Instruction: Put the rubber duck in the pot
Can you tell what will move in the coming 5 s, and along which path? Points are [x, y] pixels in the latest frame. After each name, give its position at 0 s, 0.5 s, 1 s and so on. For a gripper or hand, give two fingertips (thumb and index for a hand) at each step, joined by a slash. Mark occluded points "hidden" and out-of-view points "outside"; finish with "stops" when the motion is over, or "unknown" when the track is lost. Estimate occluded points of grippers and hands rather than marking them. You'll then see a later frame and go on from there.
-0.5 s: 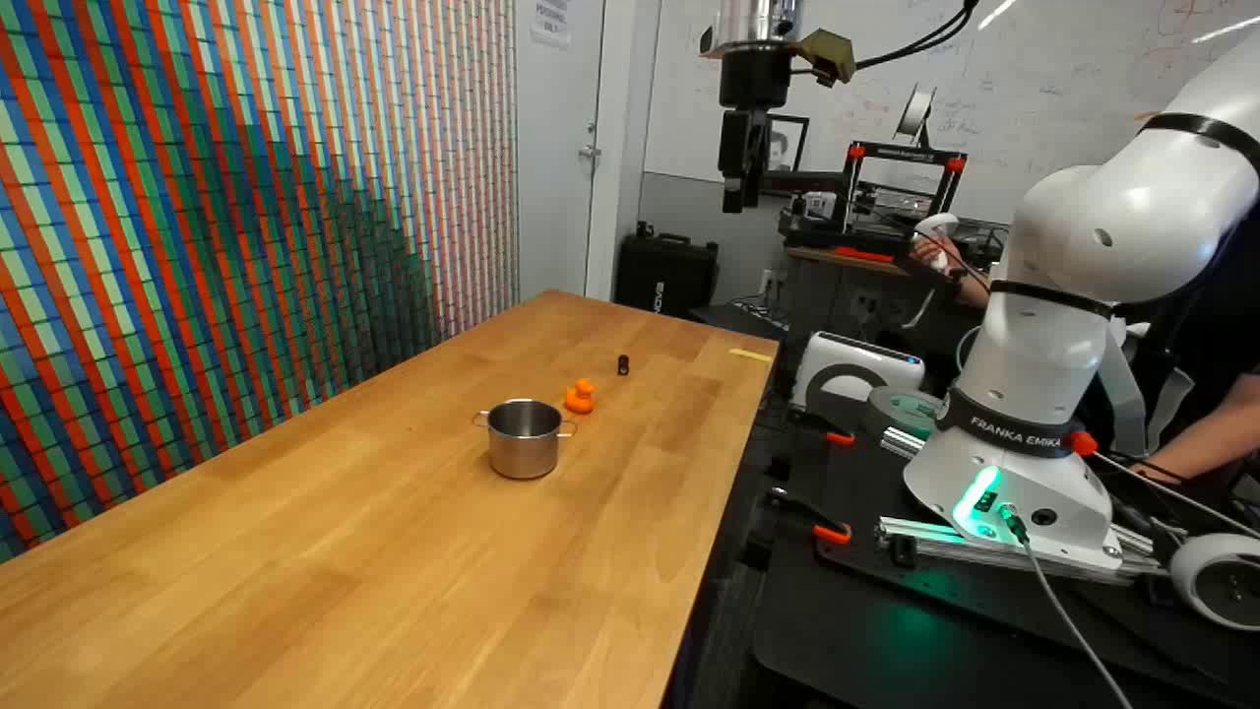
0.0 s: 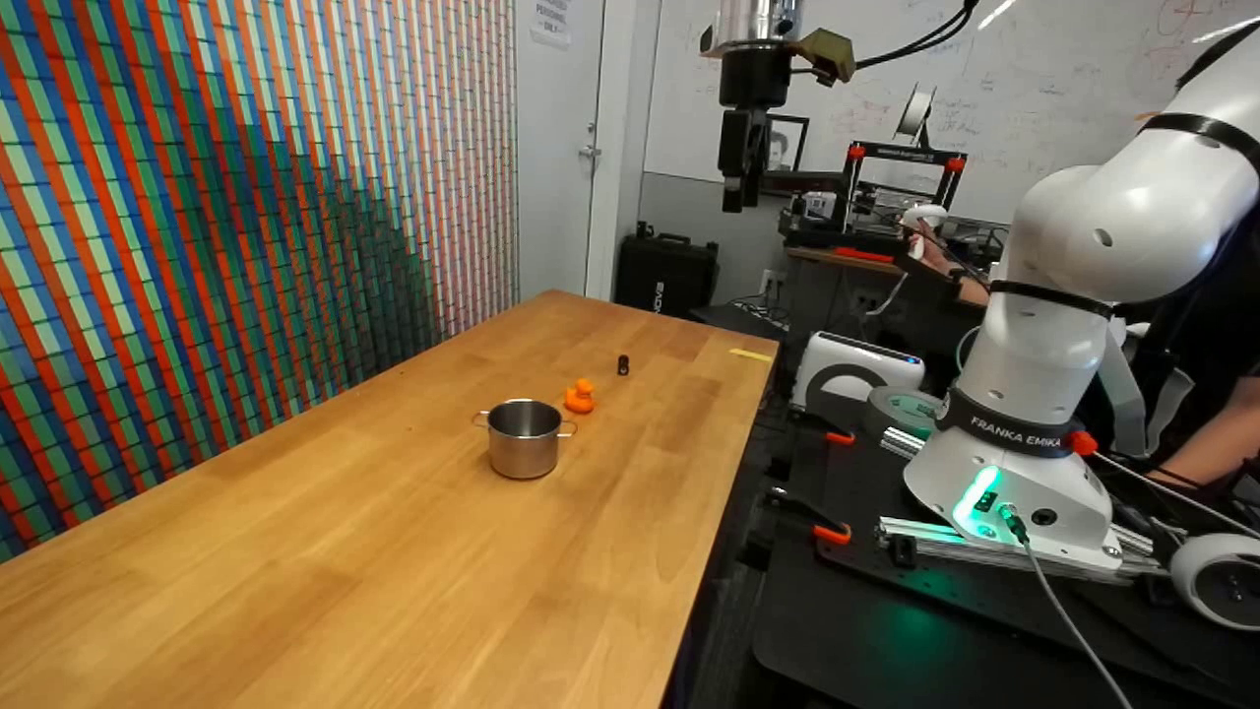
orange rubber duck: [579, 398] [579, 398] [579, 398] [579, 398] [579, 398] [579, 398] [579, 398] [579, 398] [579, 398] [555, 372] [538, 358]
human hand on the left: [919, 223]/[904, 236] [905, 218]/[888, 231] [890, 214]/[872, 225] [861, 228]/[843, 238] [823, 255]/[805, 264] [785, 281]/[767, 291] [773, 290]/[755, 300] [775, 291]/[758, 301] [778, 291]/[760, 301] [798, 256]/[780, 266] [794, 266]/[775, 279]
gripper: [748, 206]/[733, 212] [748, 206]/[733, 212] [749, 207]/[733, 214] [703, 207]/[684, 214] [637, 250]/[614, 265] [617, 333]/[592, 354] [597, 374]/[569, 398] [603, 391]/[576, 415] [585, 403]/[571, 415] [562, 382]/[548, 392] [542, 366]/[524, 374]

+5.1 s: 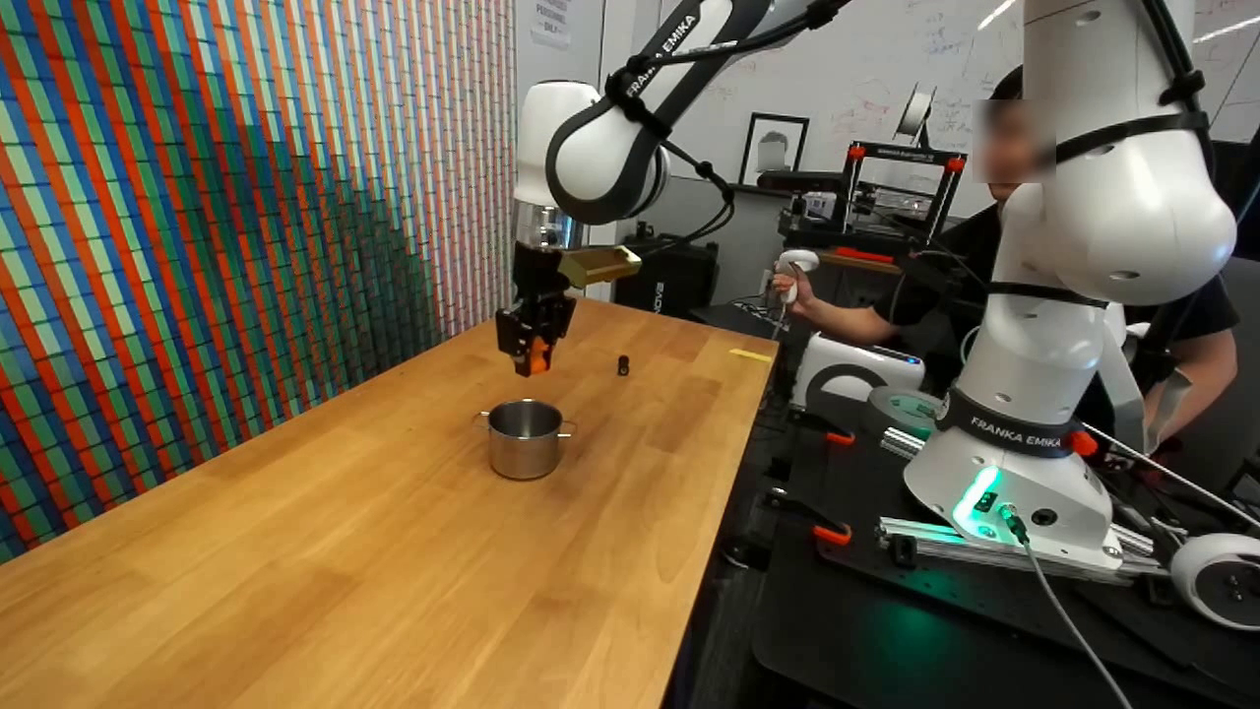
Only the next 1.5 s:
orange rubber duck: [535, 356] [522, 397] [508, 437] [516, 436]
human hand on the left: [793, 268]/[774, 282] [799, 249]/[781, 263] [805, 230]/[787, 244] [858, 199]/[838, 211]
gripper: [541, 367]/[524, 375] [541, 403]/[523, 413] [545, 378]/[507, 397] [566, 284]/[529, 299]

